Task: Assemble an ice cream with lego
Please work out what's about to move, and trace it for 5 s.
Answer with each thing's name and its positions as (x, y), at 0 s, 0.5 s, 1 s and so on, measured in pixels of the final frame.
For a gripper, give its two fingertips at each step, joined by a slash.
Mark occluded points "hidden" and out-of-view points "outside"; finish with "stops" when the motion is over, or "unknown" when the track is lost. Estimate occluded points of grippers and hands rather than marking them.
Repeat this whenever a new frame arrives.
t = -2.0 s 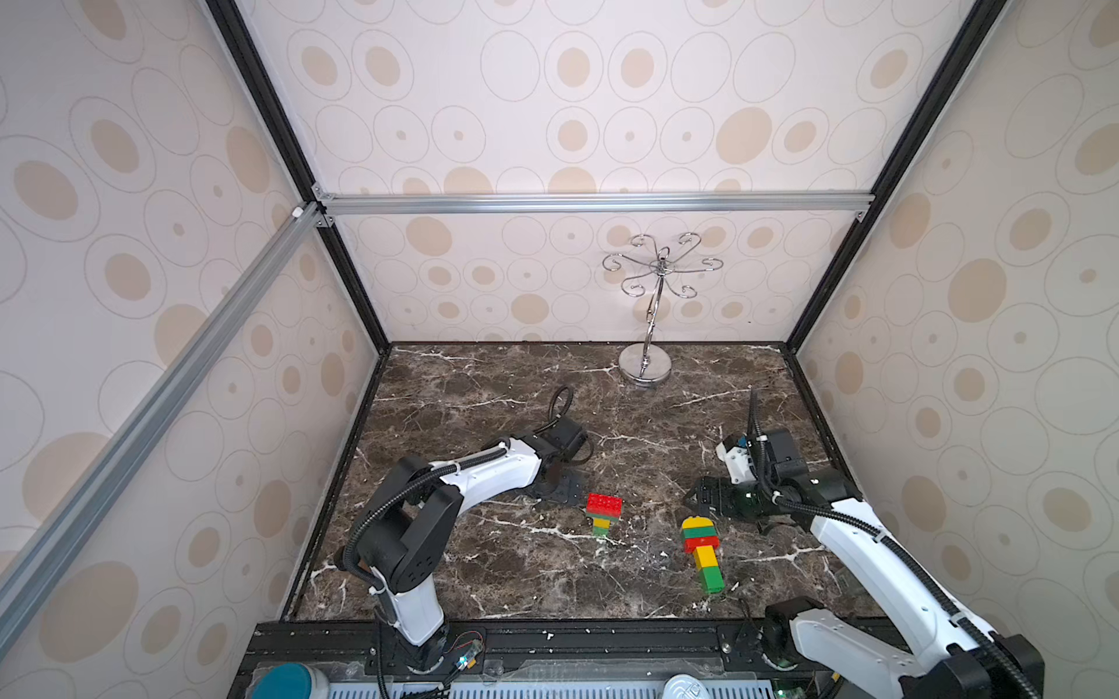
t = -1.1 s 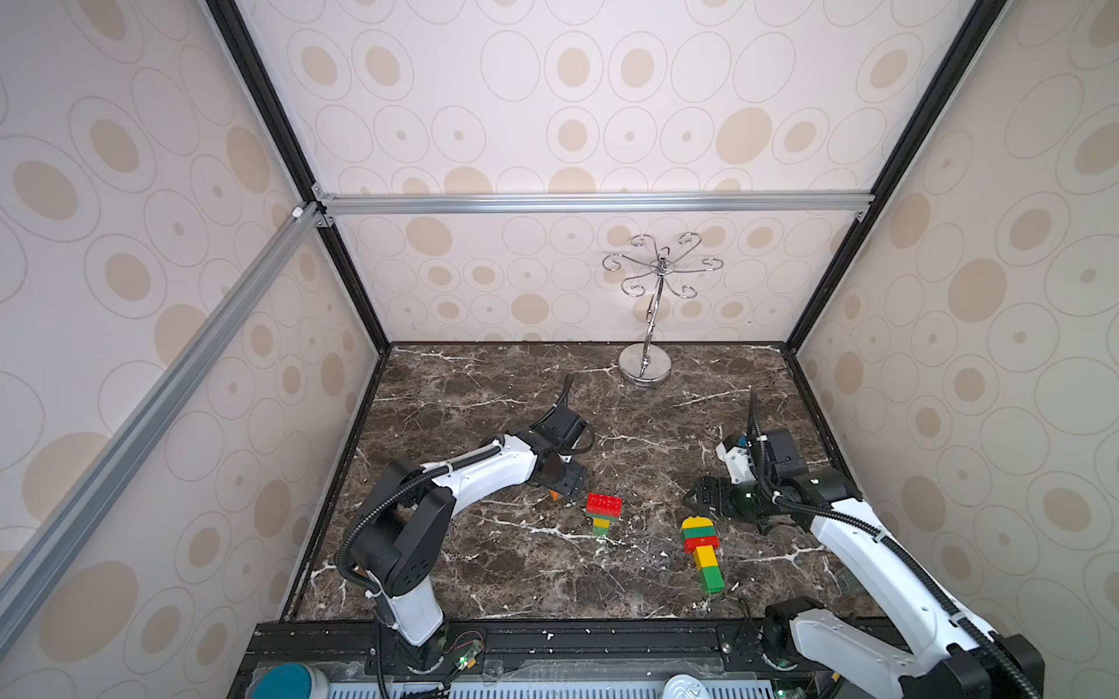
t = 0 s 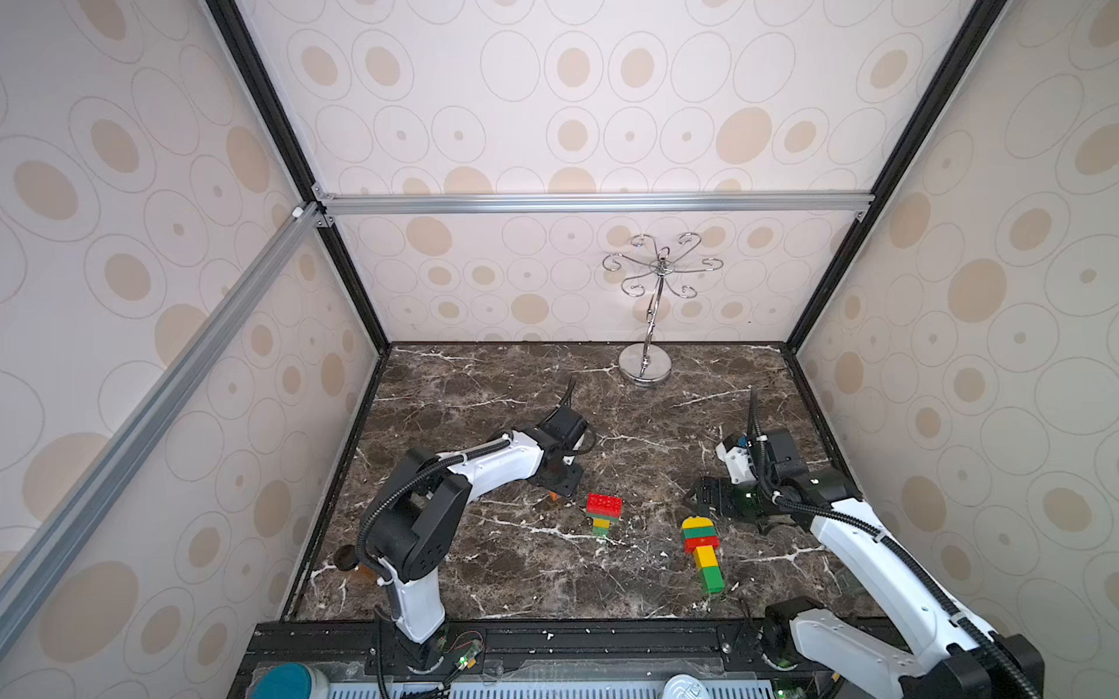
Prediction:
orange rounded lego brick: (553, 493) (553, 493) (553, 493) (553, 493) (553, 493) (553, 493) (554, 493) (557, 471) hidden hidden hidden
robot's left gripper: (550, 477)/(573, 487) (550, 481)/(567, 488) (535, 481)/(562, 490) (540, 478)/(562, 488) (546, 476)/(565, 487) (550, 476)/(568, 487) (551, 480)/(566, 490) (552, 470)/(563, 477) (590, 455)/(600, 467) (597, 468)/(600, 485) (605, 487)/(604, 503)

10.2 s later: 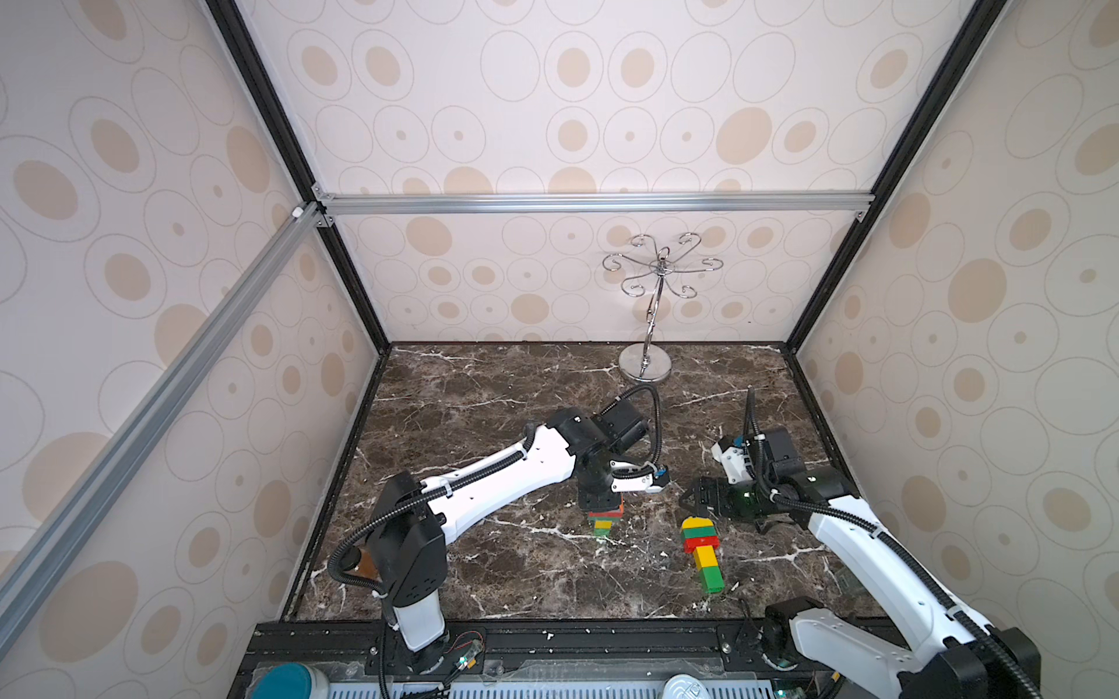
robot's left gripper: (608, 495)/(609, 510) (607, 493)/(607, 508) (607, 491)/(608, 506) (606, 490)/(607, 506) (606, 488)/(608, 504) (599, 489)/(601, 511) (598, 487)/(600, 514) (601, 477)/(605, 515) (599, 442)/(608, 491) (548, 410)/(582, 453) (501, 420)/(546, 446)
robot's right gripper: (681, 501)/(719, 508) (681, 501)/(719, 508) (681, 501)/(719, 508) (682, 501)/(719, 508) (682, 501)/(719, 508) (682, 501)/(719, 508) (682, 501)/(719, 508) (682, 501)/(719, 508) (676, 509)/(714, 510) (657, 516)/(698, 506) (614, 533)/(659, 515)

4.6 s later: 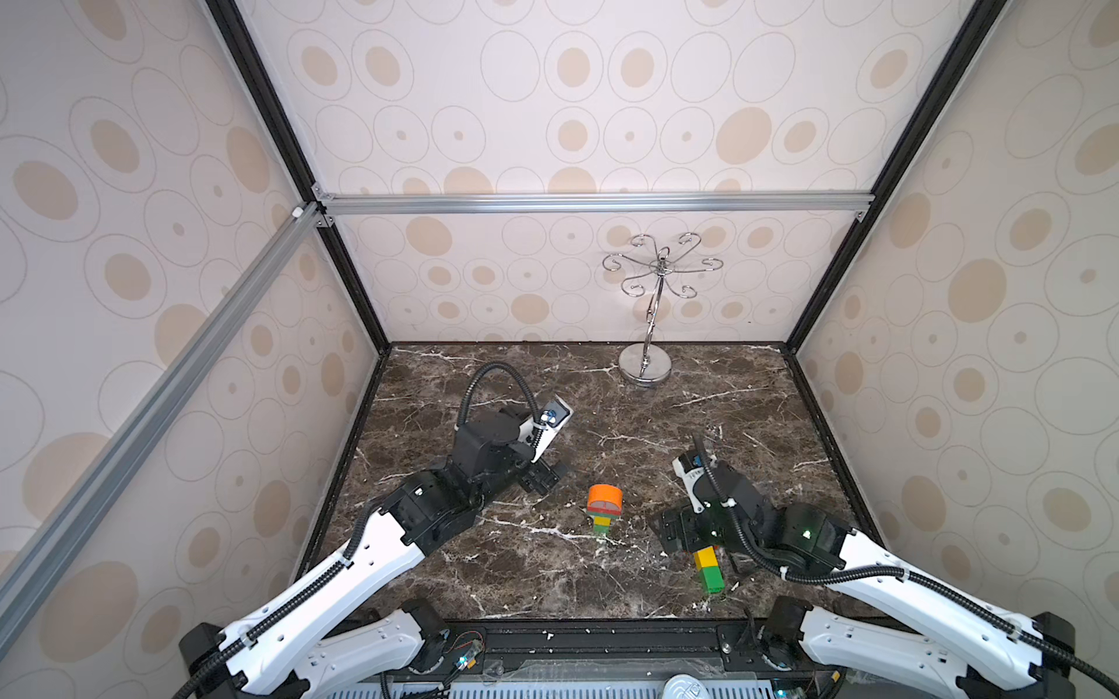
robot's left gripper: (533, 412)/(570, 451) (494, 422)/(541, 445) (482, 422)/(532, 442) stops
robot's right gripper: (648, 519)/(691, 506) (607, 535)/(652, 517) (583, 531)/(630, 519) (580, 520)/(627, 512) (582, 509)/(630, 504) (580, 507)/(627, 501) (580, 504)/(626, 498) (579, 499)/(626, 493) (585, 498)/(618, 494) stops

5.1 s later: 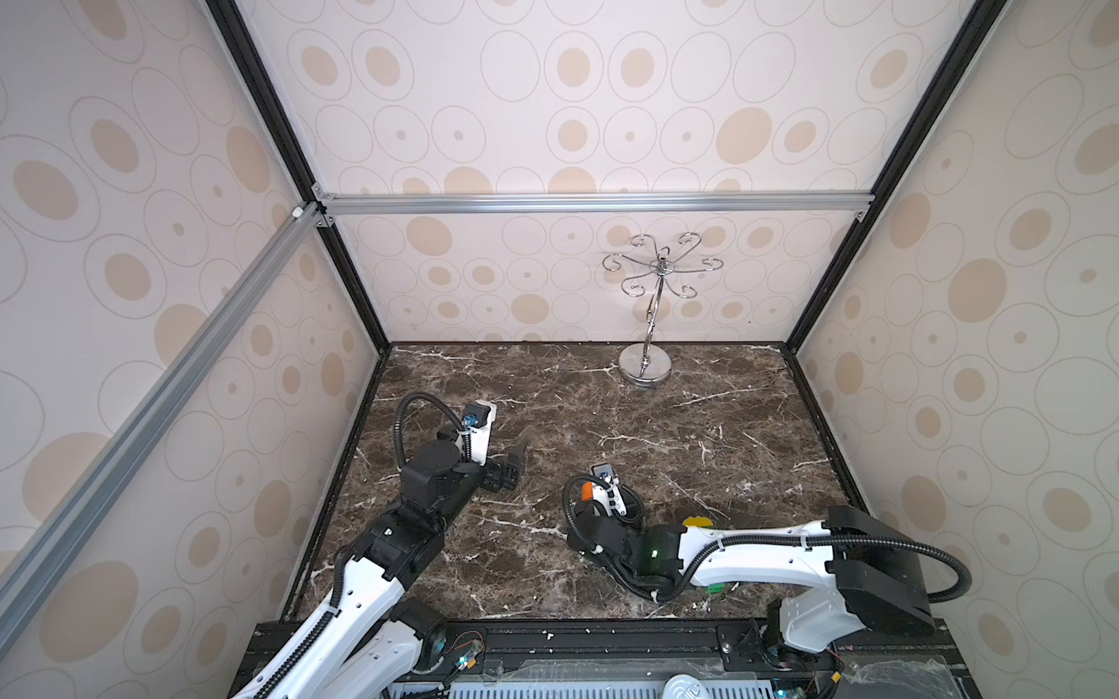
orange rounded lego brick: (598, 493) (601, 484) hidden (615, 488) hidden hidden hidden hidden hidden hidden (627, 541)
red-topped green and yellow lego stack: hidden hidden (617, 517) (625, 531) (630, 537) (634, 542) (638, 553) (638, 558) (638, 563) (641, 569) (645, 574)
robot's left gripper: (476, 422)/(525, 440) (478, 424)/(526, 439) (486, 448)/(531, 458) (492, 461)/(534, 470) stops
robot's right gripper: (581, 496)/(613, 489) (588, 488)/(620, 480) (598, 488)/(629, 480) (598, 506)/(628, 495) (600, 512)/(629, 500) (603, 520)/(630, 507) (605, 531)/(630, 517) (606, 540)/(631, 525) (606, 547)/(630, 532) (608, 553)/(631, 538) (612, 563)/(635, 547)

